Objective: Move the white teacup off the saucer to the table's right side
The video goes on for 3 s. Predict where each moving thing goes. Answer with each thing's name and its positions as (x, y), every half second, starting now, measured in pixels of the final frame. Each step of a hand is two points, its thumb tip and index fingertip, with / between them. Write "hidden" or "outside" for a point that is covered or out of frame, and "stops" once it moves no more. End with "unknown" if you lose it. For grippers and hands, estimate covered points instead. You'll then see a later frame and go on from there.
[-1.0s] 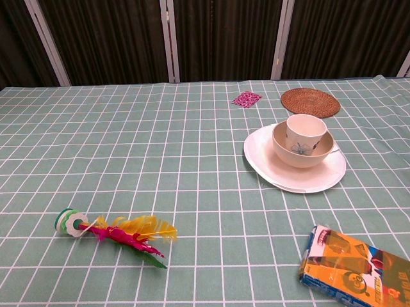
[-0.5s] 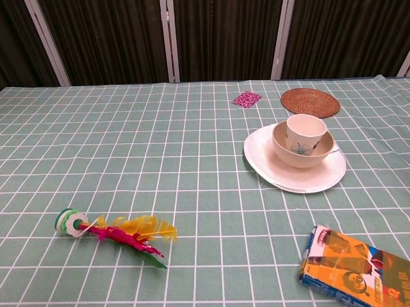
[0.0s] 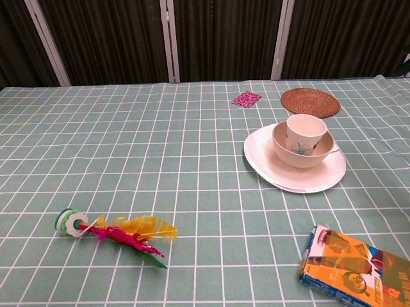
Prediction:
white teacup with blue flower: (304, 136) (304, 136) (304, 136) (303, 139) (331, 118) (383, 105) (402, 141)
silver and black robot hand: outside (338, 138)/(328, 114) (320, 146)/(315, 129) (311, 141)/(309, 134) (346, 112)/(345, 105) (398, 81)/(397, 73) outside

